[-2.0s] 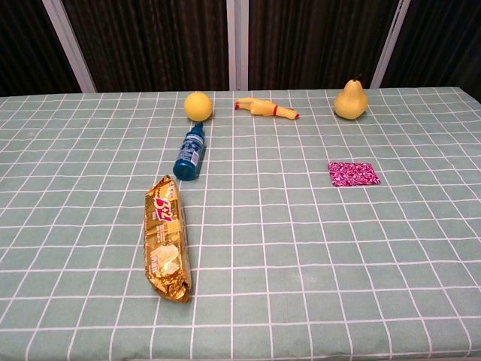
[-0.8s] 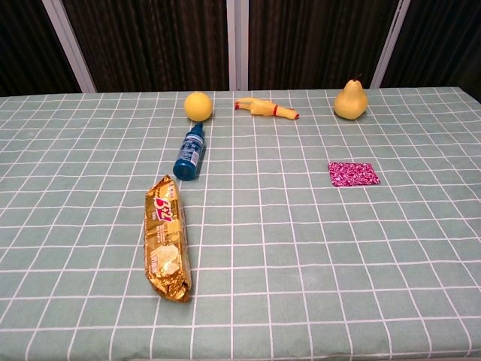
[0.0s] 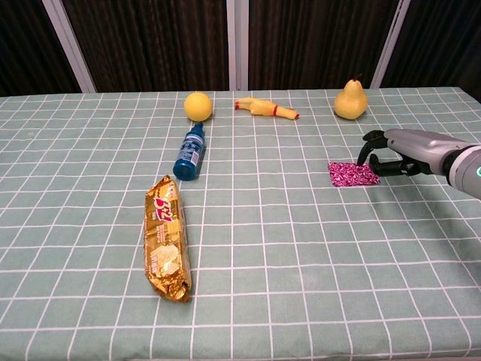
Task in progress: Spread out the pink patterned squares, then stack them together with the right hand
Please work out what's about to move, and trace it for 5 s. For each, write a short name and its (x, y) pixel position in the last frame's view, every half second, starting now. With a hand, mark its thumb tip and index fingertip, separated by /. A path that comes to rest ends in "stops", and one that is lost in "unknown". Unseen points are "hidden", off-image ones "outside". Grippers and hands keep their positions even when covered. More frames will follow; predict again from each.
pink patterned card: (353, 174) (349, 175) (312, 185) (299, 191) (297, 191) (288, 192) stops
pink patterned card: hidden hidden (339, 176) (339, 176) (338, 176) (336, 176) (337, 177) (341, 182) (341, 182) (341, 182) (346, 199)
right robot hand: (373, 156)/(359, 165) (370, 162)/(358, 171) (331, 173)/(319, 181) (318, 177)/(307, 187) (338, 177)/(326, 187) (335, 175)/(322, 183) (348, 164)/(335, 173) (356, 174)/(343, 183) (368, 161)/(353, 170) (346, 165)/(335, 174) (355, 178)/(341, 186)

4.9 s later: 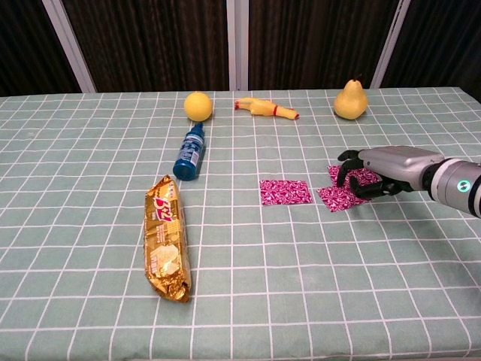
pink patterned card: (345, 196) (352, 208) stops
pink patterned card: (353, 175) (353, 175) (353, 175) (353, 175) (353, 175) (351, 174) (350, 174) (352, 174) (325, 172) (298, 179) (284, 188)
right robot hand: (352, 178)/(339, 187) (366, 179)/(351, 186) (363, 179)/(348, 153) (359, 187)/(345, 162) (357, 188)/(344, 164) (353, 187)/(342, 163) (352, 187)/(342, 162) (356, 187)/(345, 162) (330, 184)/(320, 159) (301, 191)/(292, 167) (285, 201)/(278, 176)

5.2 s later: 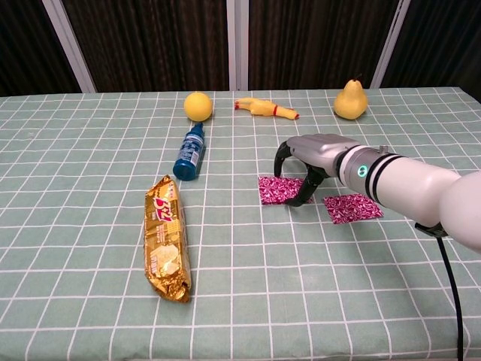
pink patterned card: (352, 208) (352, 208) (352, 208) (352, 208) (352, 207) (352, 206) (343, 201) (305, 188) (283, 189) (284, 190) (286, 193)
right robot hand: (286, 202)/(277, 177) (286, 204)/(277, 179) (309, 204)/(298, 176) (351, 215)/(336, 186) (355, 223)/(339, 193) (354, 222)/(339, 193) (350, 214)/(332, 187) (311, 200)/(298, 173) (283, 201)/(277, 176) (286, 202)/(278, 177) (289, 200)/(279, 173)

